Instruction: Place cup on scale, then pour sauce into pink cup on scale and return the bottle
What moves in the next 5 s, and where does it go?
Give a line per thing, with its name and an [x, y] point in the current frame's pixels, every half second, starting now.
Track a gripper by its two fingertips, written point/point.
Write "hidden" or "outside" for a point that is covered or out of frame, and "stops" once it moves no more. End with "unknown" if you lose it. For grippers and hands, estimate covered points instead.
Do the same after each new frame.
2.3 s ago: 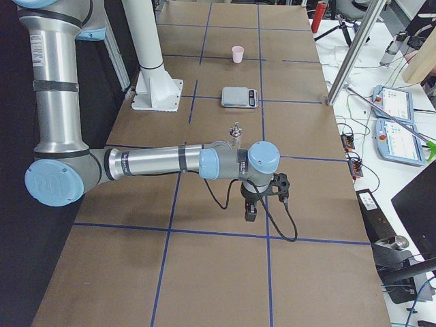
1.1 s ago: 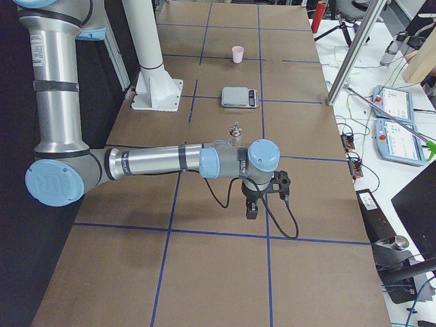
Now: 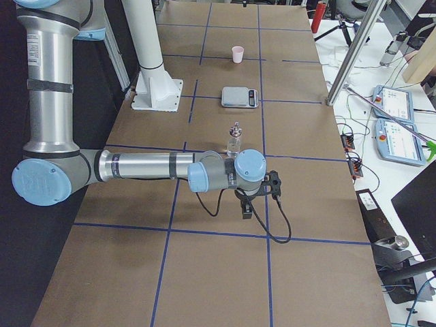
pink cup: [238, 55] [238, 55] [238, 55] [238, 55] [238, 55] [240, 53] [244, 52] [248, 50] [246, 56] [243, 68] [240, 81]
robot's left gripper: [246, 10]/[244, 13] [242, 33]/[241, 38] [241, 42]/[240, 47] [241, 44]/[240, 50] [239, 47]/[238, 52] [238, 50]/[237, 54] [239, 53]/[239, 53] [247, 48]/[247, 48] [241, 61]/[241, 61] [237, 78]/[237, 78] [239, 85]/[239, 85]
robot's right gripper: [243, 190]/[246, 213] [244, 192]/[247, 215] [244, 192]/[247, 215] [244, 192]/[248, 215] [245, 191]/[249, 214] [246, 191]/[249, 214] [246, 190]/[250, 213] [246, 190]/[250, 213] [247, 185]/[250, 208] [247, 172]/[249, 194] [246, 169]/[247, 190]

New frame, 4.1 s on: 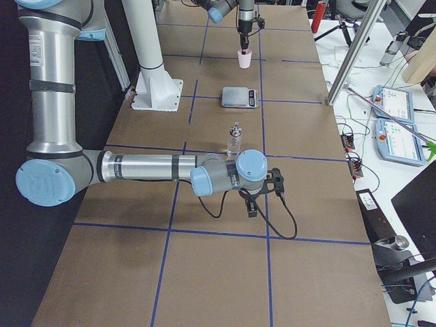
pink cup: [245, 59] [242, 71] [240, 84] [240, 88] stops
robot's left gripper: [239, 66]/[239, 67] [238, 80]/[238, 81] [239, 85]/[239, 85] [238, 85]/[238, 86] [239, 73]/[241, 79] [241, 65]/[243, 71] [242, 64]/[244, 69] [242, 64]/[245, 69] [243, 64]/[245, 69] [245, 62]/[248, 68] [248, 61]/[250, 66]
robot's right gripper: [247, 181]/[250, 203] [247, 171]/[249, 193] [246, 169]/[247, 190] [247, 169]/[247, 190] [245, 165]/[247, 186] [230, 157]/[234, 177] [219, 138]/[221, 156] [215, 139]/[217, 156] [218, 134]/[219, 150] [225, 132]/[225, 147] [230, 133]/[229, 148]

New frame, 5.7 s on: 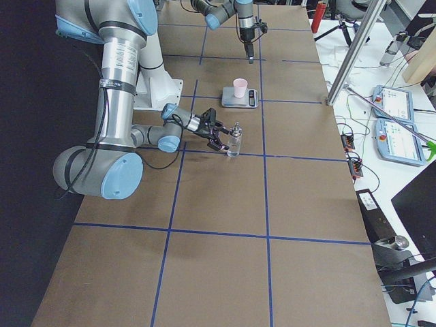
clear glass sauce bottle with metal spout: [234, 142] [234, 142] [234, 142] [234, 142] [234, 142] [234, 142] [234, 142] [235, 141] [239, 133] [242, 122] [242, 107]
robot's right gripper: [229, 134]/[229, 149] [230, 135]/[229, 149] [230, 135]/[230, 149] [232, 136]/[231, 149] [232, 136]/[232, 149] [233, 136]/[233, 150] [236, 138]/[236, 152] [239, 138]/[238, 151] [243, 136]/[243, 145] [247, 121]/[248, 129] [246, 109]/[248, 115]

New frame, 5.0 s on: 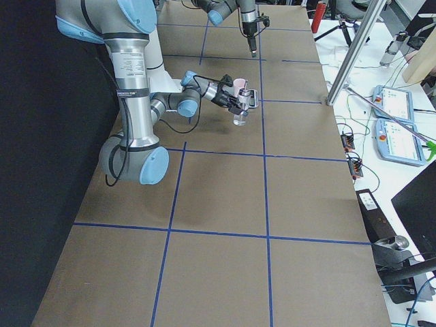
clear glass sauce bottle with metal spout: [242, 107] [243, 95] [244, 90] [244, 91] [246, 93] [247, 95] [248, 97] [248, 96] [249, 96] [249, 94] [249, 91]
robot's left gripper: [252, 53]/[255, 58] [256, 42]/[256, 48] [262, 26]/[261, 32] [262, 23]/[260, 28] stops
robot's right gripper: [246, 109]/[248, 115] [247, 96]/[249, 101] [246, 97]/[250, 97] [247, 98]/[252, 94] [248, 102]/[253, 97] [251, 103]/[255, 96] [251, 104]/[255, 95] [251, 102]/[255, 92] [252, 101]/[256, 90] [252, 99]/[257, 88] [253, 96]/[257, 85]

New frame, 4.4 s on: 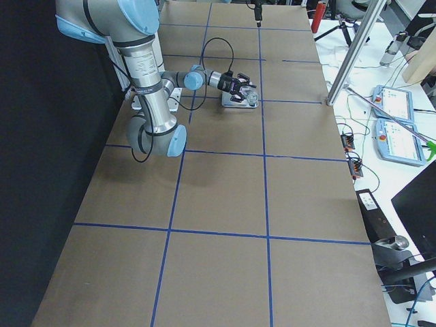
clear glass sauce bottle with metal spout: [249, 95] [249, 92] [249, 90] [247, 94] [245, 98] [244, 106] [245, 118] [246, 130] [245, 133] stops
robot's right gripper: [252, 100]/[256, 89] [253, 97]/[257, 86] [253, 95]/[257, 85] [251, 100]/[255, 94] [248, 104]/[251, 105] [248, 107]/[249, 114] [252, 121]/[251, 129] [252, 131]/[251, 140] [251, 134]/[250, 143] stops

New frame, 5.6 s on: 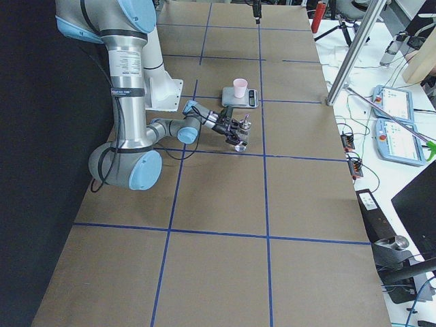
robot's left gripper: [260, 21]/[259, 26] [260, 21]/[259, 26] [260, 21]/[259, 26] [260, 21]/[259, 26] [260, 21]/[259, 26] [260, 20]/[259, 25] [260, 21]/[258, 26] [258, 21]/[256, 27] [265, 13]/[261, 20] outside/[263, 6] [254, 1]/[253, 5]
robot's right gripper: [248, 136]/[247, 144] [248, 136]/[247, 145] [246, 134]/[244, 147] [240, 133]/[238, 146] [229, 135]/[228, 148] [221, 144]/[220, 158] [225, 157]/[225, 171] [240, 181]/[243, 198] [265, 199]/[270, 220] [284, 197]/[293, 220] [269, 201]/[277, 225]

